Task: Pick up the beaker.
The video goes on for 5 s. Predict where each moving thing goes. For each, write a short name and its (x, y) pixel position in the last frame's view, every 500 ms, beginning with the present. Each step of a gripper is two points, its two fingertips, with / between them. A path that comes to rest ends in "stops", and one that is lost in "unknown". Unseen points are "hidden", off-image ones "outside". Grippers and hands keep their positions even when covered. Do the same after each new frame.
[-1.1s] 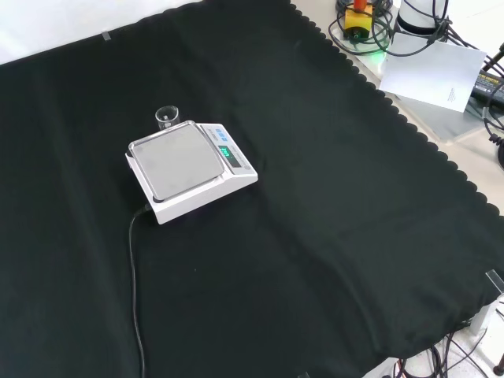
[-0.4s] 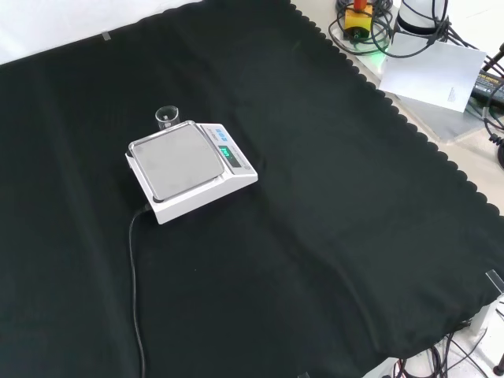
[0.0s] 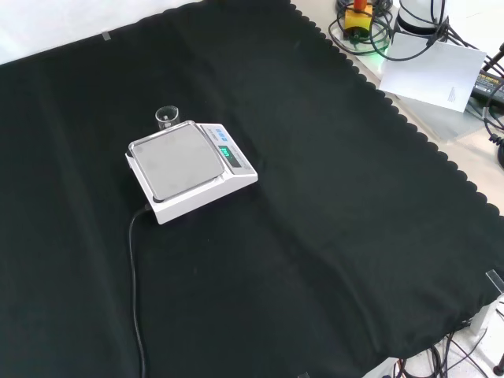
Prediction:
robot gripper: outside (187, 21)/(240, 25) (169, 34)/(219, 38) (161, 44)/(209, 47) (152, 71)/(198, 72) (149, 85)/(199, 85) (145, 100)/(201, 98) (142, 112)/(202, 109) (139, 116)/(197, 113) (140, 125)/(195, 120) (153, 126)/(192, 121)

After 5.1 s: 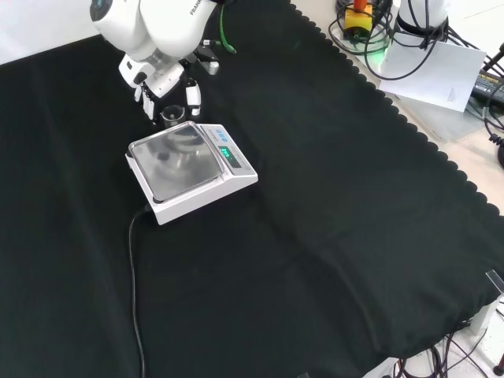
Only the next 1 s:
clear glass beaker: (175, 123) (174, 123) (164, 104)
robot gripper: (156, 125)/(191, 121) (155, 124)/(191, 120) (144, 103)/(181, 110)

